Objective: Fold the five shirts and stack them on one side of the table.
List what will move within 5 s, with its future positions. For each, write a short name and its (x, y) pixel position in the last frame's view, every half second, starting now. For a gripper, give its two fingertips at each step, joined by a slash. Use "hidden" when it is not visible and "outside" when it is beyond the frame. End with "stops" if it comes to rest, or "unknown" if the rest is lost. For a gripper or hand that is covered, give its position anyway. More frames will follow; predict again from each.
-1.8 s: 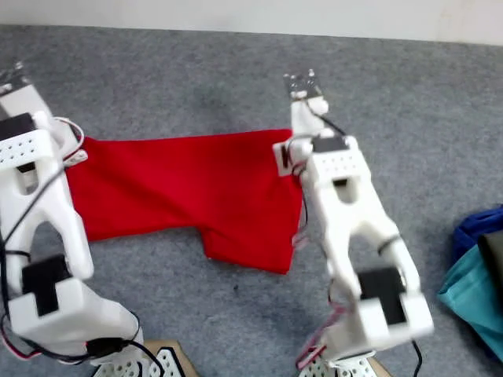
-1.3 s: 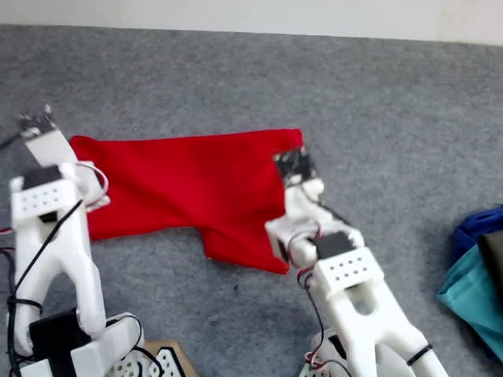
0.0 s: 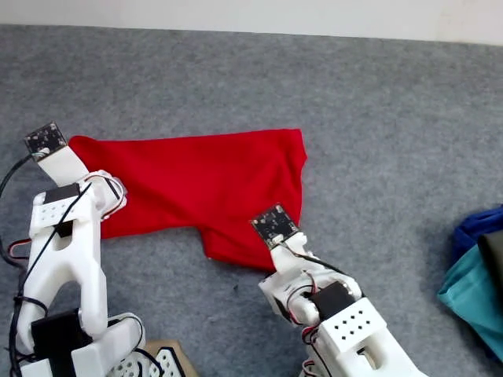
right gripper: (289, 275)/(275, 283) (286, 267)/(276, 273) (283, 260)/(277, 263) (285, 253)/(280, 256) (292, 243)/(280, 247) (292, 249)/(277, 255) (289, 260)/(275, 267) (288, 264)/(274, 271) (286, 265)/(273, 272) (282, 272)/(275, 276) (281, 269)/(275, 272)

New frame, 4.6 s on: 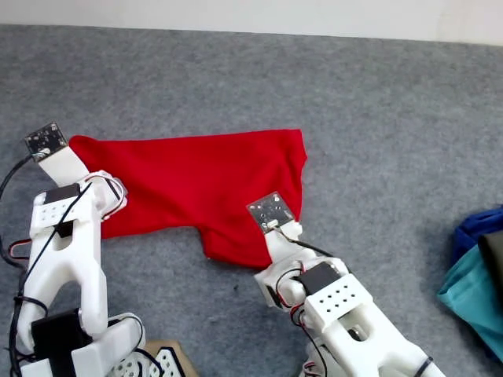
red shirt: (192, 192) (192, 192) (191, 192) (188, 187) (185, 183) (182, 180) (183, 180) (183, 181) stops
left gripper: (97, 198)/(105, 191) (97, 198)/(105, 191) (97, 198)/(105, 191) (97, 198)/(105, 191) (97, 198)/(105, 191) (98, 198)/(105, 191) (98, 199)/(106, 192) (98, 200)/(107, 193) (63, 214)/(95, 193) (65, 211)/(92, 198) (87, 191)/(92, 189)
right gripper: (281, 273)/(275, 277) (281, 268)/(275, 271) (279, 257)/(275, 260) (277, 225)/(272, 227) (275, 193)/(269, 195) (275, 170)/(268, 172) (281, 184)/(271, 188) (288, 198)/(275, 203) (291, 214)/(279, 219) stops

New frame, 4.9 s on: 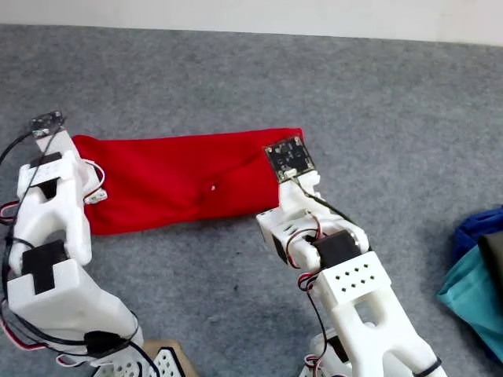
red shirt: (186, 180) (194, 177) (210, 170) (234, 168) (245, 167) (250, 171) stops
left gripper: (85, 194)/(90, 192) (100, 178)/(105, 175) (140, 152)/(145, 150) (205, 147)/(210, 147) (247, 156)/(253, 157) (267, 165)/(285, 167) (244, 146)/(301, 147) (229, 150)/(282, 148) (215, 154)/(263, 148) (209, 157)/(255, 150) (208, 160)/(255, 153)
right gripper: (289, 215)/(277, 221) (289, 215)/(277, 221) (292, 214)/(279, 219) (305, 210)/(292, 214) (318, 210)/(304, 213) (327, 209)/(313, 211) (325, 208)/(309, 210) (314, 202)/(297, 204) (303, 196)/(286, 199) (301, 190)/(288, 193) (305, 185)/(299, 186)

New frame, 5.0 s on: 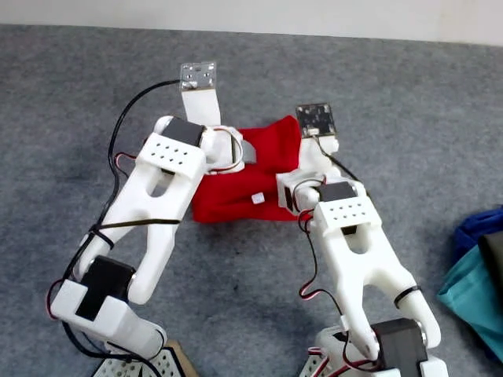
red shirt: (253, 172) (253, 171) (253, 172) (254, 172) (257, 175) (257, 177) (256, 177) (257, 176) (257, 175) (258, 174) (303, 151)
left gripper: (208, 160)/(255, 153) (211, 161)/(257, 154) (211, 160)/(257, 153) (211, 159)/(257, 152) (211, 161)/(257, 154) (211, 161)/(257, 154) (211, 161)/(257, 154) (211, 160)/(257, 153) (211, 159)/(257, 152) (207, 156)/(253, 148) (197, 149)/(241, 138)
right gripper: (305, 185)/(299, 186) (303, 182)/(298, 184) (305, 183)/(299, 184) (307, 183)/(299, 185) (325, 202)/(311, 203) (327, 211)/(312, 212) (330, 190)/(313, 190) (321, 180)/(307, 180) (312, 170)/(302, 171) (306, 162)/(299, 162) (339, 138)/(333, 137)

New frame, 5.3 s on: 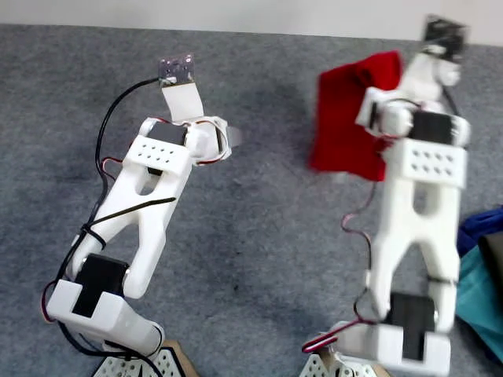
red shirt: (368, 118) (491, 124) hidden hidden hidden hidden hidden hidden hidden hidden hidden
left gripper: (197, 148)/(241, 137) (197, 148)/(241, 137) (198, 151)/(242, 140) (198, 153)/(242, 143) (199, 155)/(243, 145) (169, 150)/(193, 145) (136, 194)/(149, 193) (130, 226)/(140, 225) (130, 251)/(138, 250) (130, 272)/(136, 272) (131, 276)/(138, 276)
right gripper: (383, 106)/(377, 104) (501, 118)/(498, 113) outside outside outside (460, 185)/(451, 176) (395, 209)/(385, 206) (367, 233)/(358, 232) (352, 255)/(345, 255) (342, 272)/(335, 273) (346, 272)/(340, 273)

